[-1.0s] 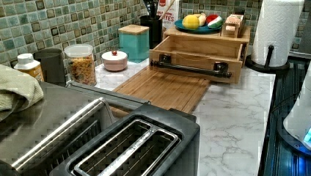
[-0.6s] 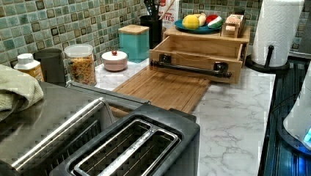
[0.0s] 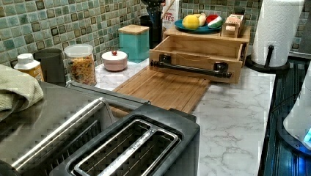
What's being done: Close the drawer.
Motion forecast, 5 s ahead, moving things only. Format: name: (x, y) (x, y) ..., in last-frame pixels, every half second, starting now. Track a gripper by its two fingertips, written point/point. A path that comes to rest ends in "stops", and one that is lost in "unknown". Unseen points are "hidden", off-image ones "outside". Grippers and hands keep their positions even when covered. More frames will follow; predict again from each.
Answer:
wooden drawer with black handle: (196, 59) (196, 59) (196, 59) (196, 59) (196, 59) (199, 55) (201, 52) (204, 48) stops
black robot gripper: (155, 34)/(158, 33) (154, 46)/(157, 45) (153, 53)/(156, 53) (168, 68)/(171, 67) (183, 83)/(186, 82) (186, 76)/(189, 75) (189, 69)/(192, 68) (192, 62)/(195, 61) stops

